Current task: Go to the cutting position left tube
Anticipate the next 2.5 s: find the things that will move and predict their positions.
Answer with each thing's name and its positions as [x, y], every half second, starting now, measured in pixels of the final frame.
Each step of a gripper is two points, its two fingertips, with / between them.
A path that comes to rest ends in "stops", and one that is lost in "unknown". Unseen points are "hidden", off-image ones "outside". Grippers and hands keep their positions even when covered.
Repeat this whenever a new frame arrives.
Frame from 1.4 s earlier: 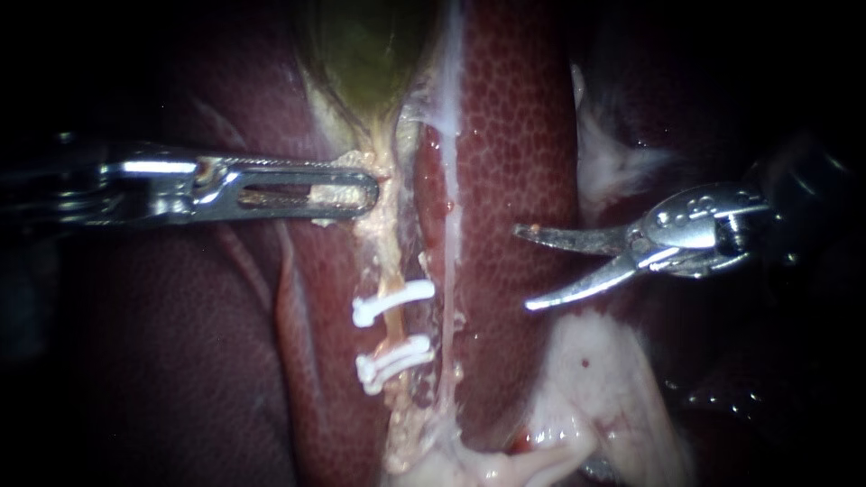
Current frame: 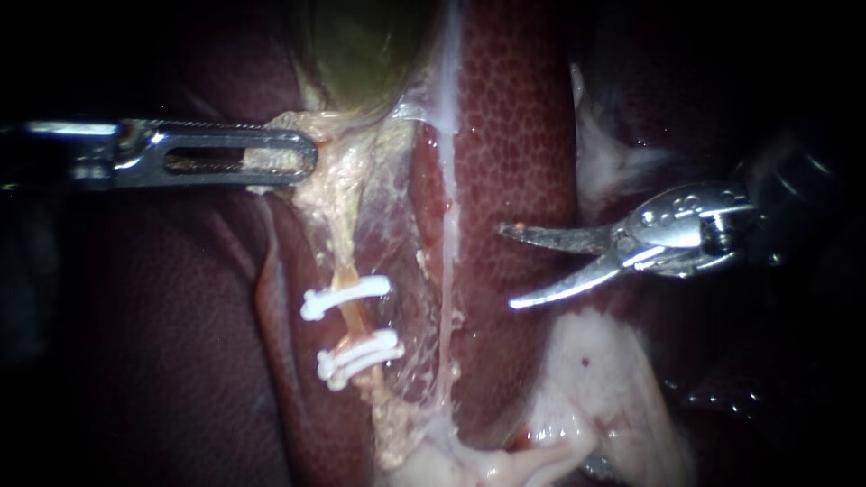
right gripper: [499, 229]/[510, 304] [434, 264]/[445, 337] [369, 299]/[367, 363] [359, 310]/[344, 368] [324, 313]/[314, 372] [290, 317]/[284, 377]

